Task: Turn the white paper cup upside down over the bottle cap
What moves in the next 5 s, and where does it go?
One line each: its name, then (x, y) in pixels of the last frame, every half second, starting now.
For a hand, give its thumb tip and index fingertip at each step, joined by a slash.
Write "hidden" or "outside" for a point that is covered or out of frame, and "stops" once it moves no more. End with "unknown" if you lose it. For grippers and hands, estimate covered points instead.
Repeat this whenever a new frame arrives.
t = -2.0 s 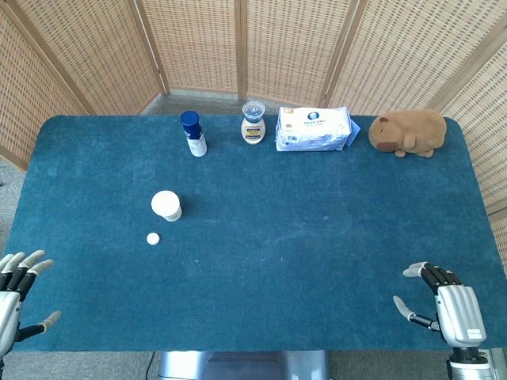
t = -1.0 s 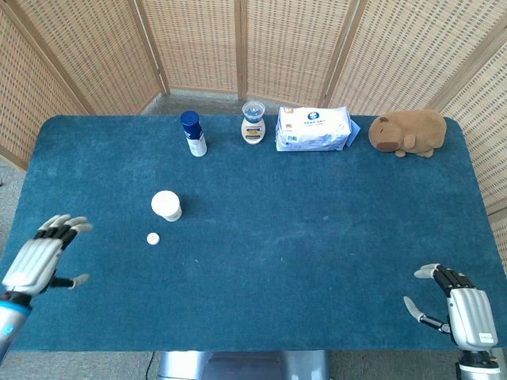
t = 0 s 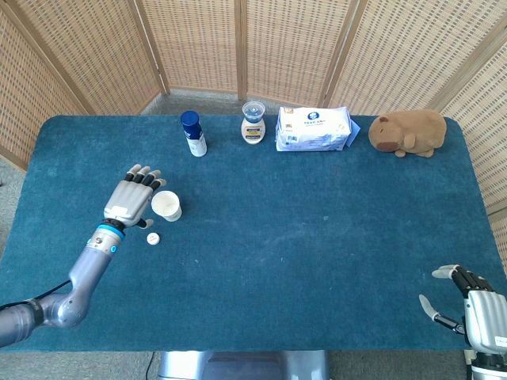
white paper cup: (166, 206) (166, 206) (166, 206) (165, 207) (161, 205) (152, 201) (147, 200) (157, 203) (169, 209) (183, 209) (185, 203)
left robot hand: (152, 222)/(166, 183) (164, 226)/(177, 189) (164, 223)/(178, 195) (162, 221)/(174, 198) (157, 219)/(170, 197) (147, 215)/(164, 194) (138, 207)/(162, 196) (143, 199)/(177, 200) (155, 209)/(191, 201) (165, 214)/(193, 195) (156, 227)/(178, 185)
right robot hand: (420, 295)/(433, 274) (424, 295)/(437, 275) (429, 297)/(442, 276) (428, 297)/(442, 276) (425, 296)/(439, 275) (423, 296)/(436, 275) (423, 296)/(436, 275) (428, 297)/(440, 276) (436, 301)/(450, 280) (434, 301)/(447, 280) (424, 299)/(437, 278)

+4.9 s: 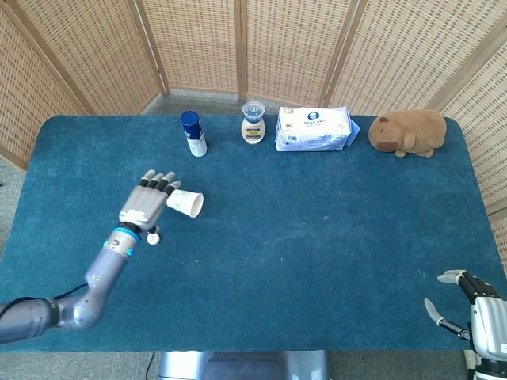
white paper cup: (185, 203) (185, 203) (185, 203) (185, 203) (185, 203) (183, 205) (171, 197) (133, 214) (124, 219) (130, 220) (140, 222)
left robot hand: (158, 228)/(181, 184) (151, 222)/(166, 186) (159, 220)/(175, 185) (168, 217)/(186, 187) (172, 215)/(190, 189) (171, 214)/(188, 192) (159, 203)/(176, 184) (122, 219)/(140, 202) (110, 217)/(137, 210) (113, 216)/(148, 215) (124, 219)/(158, 217)
right robot hand: (425, 299)/(438, 278) (421, 300)/(433, 279) (422, 299)/(435, 278) (427, 301)/(440, 280) (430, 301)/(444, 281) (430, 301)/(444, 280) (423, 300)/(436, 280) (410, 301)/(421, 279) (411, 304)/(422, 283) (415, 307)/(427, 286) (421, 307)/(433, 286)

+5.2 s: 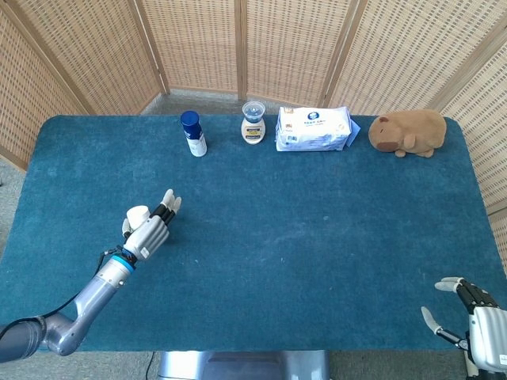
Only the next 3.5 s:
white paper cup: (143, 222) (148, 226) (156, 235) stops
left robot hand: (126, 219)/(160, 217) (130, 222)/(169, 218) (127, 224)/(171, 213) (112, 227)/(154, 201) (110, 228)/(134, 187) (97, 242)/(95, 190) (59, 273)/(48, 219) (42, 301)/(36, 249)
right robot hand: (422, 307)/(435, 286) (428, 307)/(442, 286) (429, 306)/(442, 285) (419, 304)/(432, 282) (415, 300)/(427, 279) (408, 297)/(420, 275) (400, 293)/(410, 271) (401, 296)/(411, 273)

